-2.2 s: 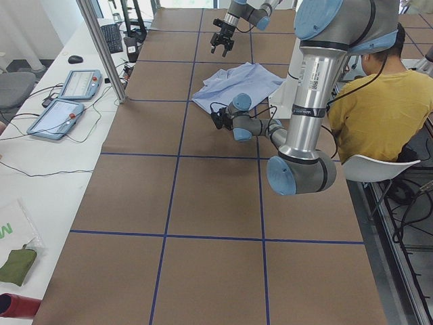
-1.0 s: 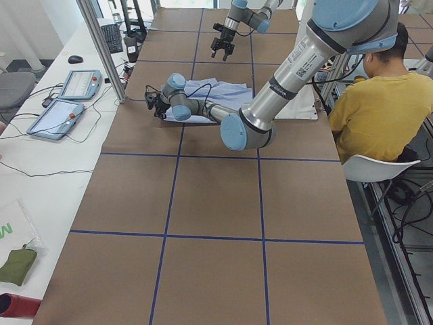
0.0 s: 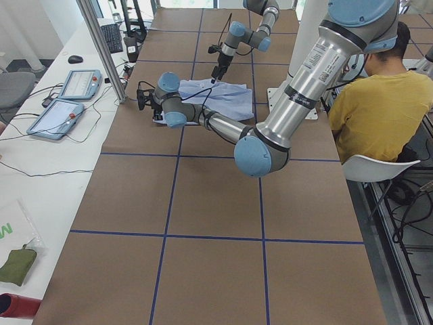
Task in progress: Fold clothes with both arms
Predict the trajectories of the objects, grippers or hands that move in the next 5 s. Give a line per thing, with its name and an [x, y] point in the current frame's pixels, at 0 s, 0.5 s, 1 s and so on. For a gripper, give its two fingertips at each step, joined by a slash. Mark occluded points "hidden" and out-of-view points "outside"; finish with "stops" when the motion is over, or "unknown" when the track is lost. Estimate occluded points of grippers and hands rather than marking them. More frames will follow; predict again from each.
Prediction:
robot's left gripper: [155, 118]/[154, 109] [154, 121]/[153, 112] [155, 121]/[154, 112] [155, 122]/[154, 112] [155, 122]/[154, 112] [155, 122]/[154, 112] [150, 136]/[150, 125] [148, 142]/[149, 132] stops
robot's right gripper: [214, 84]/[220, 80] [226, 91]/[227, 82] [236, 94]/[234, 83] [237, 90]/[235, 79] [239, 74]/[236, 63] [231, 77]/[228, 66] [218, 89]/[216, 77] [212, 91]/[210, 79] [210, 75]/[207, 63] [208, 69]/[204, 58] [213, 78]/[215, 68]

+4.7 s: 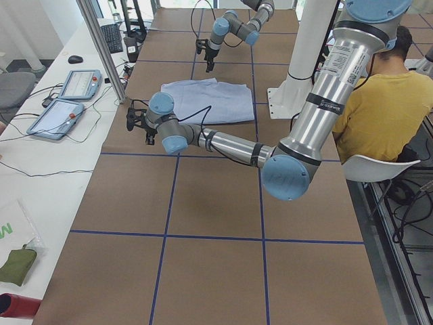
robot's left gripper: [148, 142]/[149, 131] [148, 140]/[148, 129] [148, 138]/[148, 127] [147, 138]/[148, 127] [147, 137]/[148, 126] [147, 137]/[148, 126] [147, 137]/[148, 126] [147, 138]/[148, 126] [148, 137]/[149, 126] [167, 123]/[165, 110] [212, 113]/[207, 101]
robot's right gripper: [208, 72]/[206, 61] [219, 82]/[225, 74] [230, 84]/[240, 82] [234, 84]/[245, 84] [240, 87]/[251, 86] [241, 88]/[251, 86] [243, 88]/[250, 88] [244, 89]/[247, 89] [245, 88]/[245, 88] [246, 86]/[246, 86] [247, 85]/[247, 85]

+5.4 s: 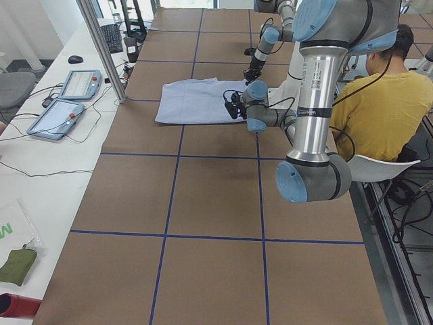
light blue shirt: [206, 102] [206, 102] [206, 102] [206, 102] [206, 102] [206, 102] [209, 100] [210, 99] [203, 101] [198, 102] [193, 103]
robot's left gripper: [239, 115]/[233, 105] [250, 120]/[243, 111] [250, 119]/[244, 110] [251, 119]/[246, 111] [253, 121]/[248, 114] [253, 119]/[251, 116] [255, 109]/[255, 109] [254, 90]/[254, 90] [223, 86]/[223, 86] [202, 92]/[202, 92] [185, 101]/[185, 101]
robot's right gripper: [247, 85]/[247, 85] [247, 85]/[247, 85] [247, 84]/[247, 84] [247, 84]/[247, 84] [247, 84]/[248, 84] [247, 84]/[248, 84] [248, 79]/[248, 79] [246, 66]/[246, 66] [217, 65]/[217, 65] [196, 66]/[196, 66] [185, 76]/[185, 76]

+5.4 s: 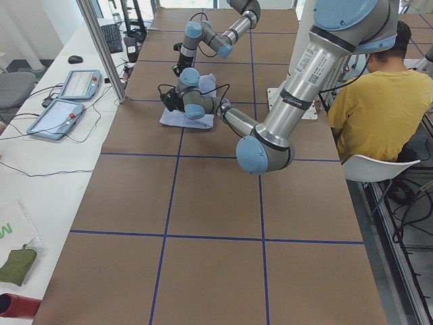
robot's left gripper: [175, 108]/[175, 108] [165, 113]/[165, 113] [155, 113]/[155, 112] [148, 121]/[140, 108] [153, 127]/[147, 112] [156, 145]/[158, 128] [151, 179]/[162, 161] [145, 208]/[160, 190] [164, 214]/[179, 194] [171, 216]/[181, 194] [170, 213]/[181, 192]
robot's right gripper: [180, 82]/[180, 82] [177, 84]/[177, 84] [170, 83]/[173, 83] [160, 74]/[172, 73] [166, 71]/[177, 68] [175, 53]/[182, 48] [189, 30]/[191, 25] [205, 17]/[205, 12] [210, 12]/[209, 7] stops

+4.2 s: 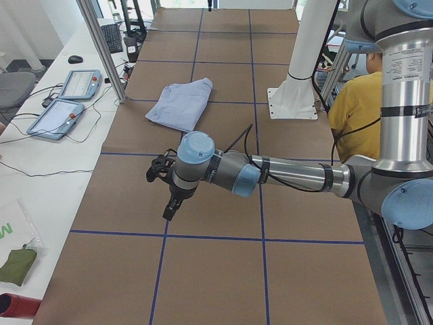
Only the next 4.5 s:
robot's left gripper: [169, 216]/[182, 195] [170, 215]/[181, 194] [169, 213]/[181, 192] [170, 215]/[182, 193] [170, 214]/[182, 193] [170, 213]/[182, 192] [168, 211]/[180, 190] [167, 211]/[179, 190] stops
robot's right gripper: [211, 12]/[210, 7] [214, 13]/[213, 8] [213, 11]/[212, 6] [218, 7]/[217, 1] [221, 7]/[220, 1] [221, 9]/[220, 3] [221, 9]/[219, 3] [218, 8]/[216, 2] stops

